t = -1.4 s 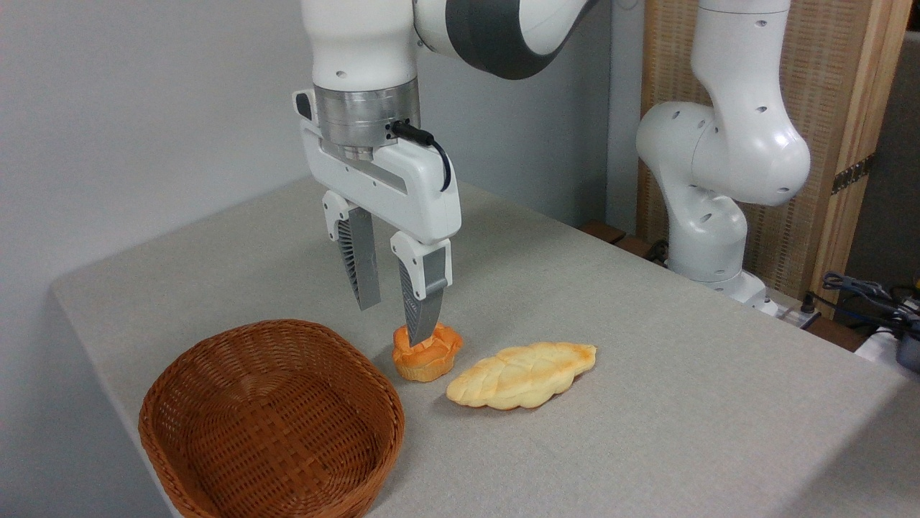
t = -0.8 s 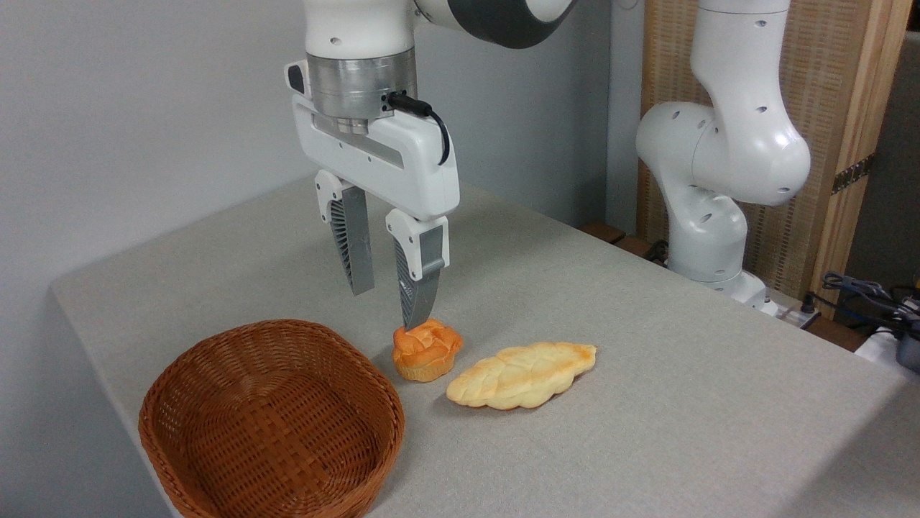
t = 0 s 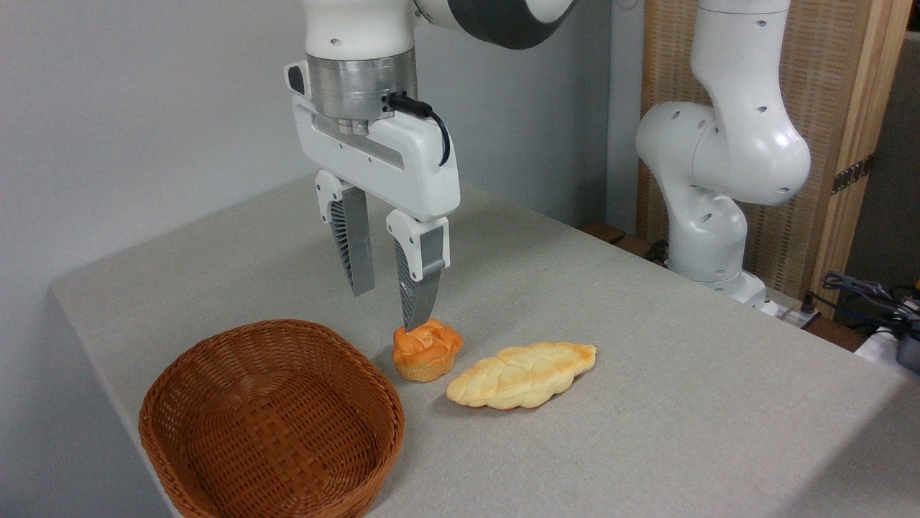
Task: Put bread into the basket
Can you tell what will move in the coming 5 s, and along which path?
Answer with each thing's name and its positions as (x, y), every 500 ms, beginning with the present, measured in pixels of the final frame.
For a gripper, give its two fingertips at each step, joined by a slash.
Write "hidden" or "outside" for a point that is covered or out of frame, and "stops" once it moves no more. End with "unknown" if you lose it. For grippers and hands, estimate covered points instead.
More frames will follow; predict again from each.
round orange muffin bread: (427, 351) (427, 351) (427, 351) (427, 351) (427, 351) (427, 351) (427, 351) (427, 351) (411, 330) (385, 308) (308, 327)
robot gripper: (413, 329)/(362, 292) (425, 327)/(375, 292) (455, 348)/(412, 309) (440, 348)/(413, 307) (429, 360)/(425, 313) (430, 371)/(429, 323) (429, 372)/(429, 325) (430, 363)/(428, 332) (414, 339)/(413, 311) (388, 315)/(390, 289) (318, 332)/(303, 305)

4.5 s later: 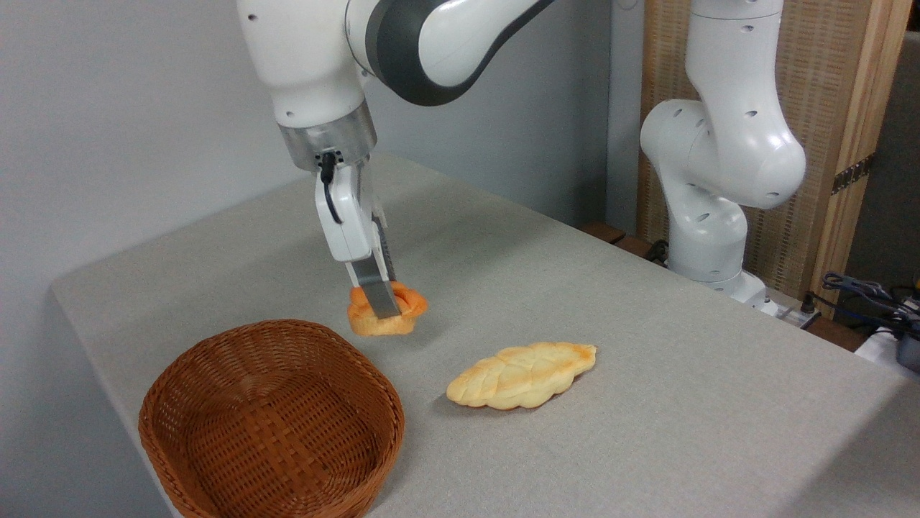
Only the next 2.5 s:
round orange muffin bread: (385, 308) (308, 327) (279, 340) (282, 385) (282, 397) (282, 397)
robot gripper: (388, 315)/(390, 289) (318, 332)/(303, 305) (292, 347)/(273, 318) (297, 355)/(271, 312) (325, 346)/(289, 303) (378, 328)/(332, 288)

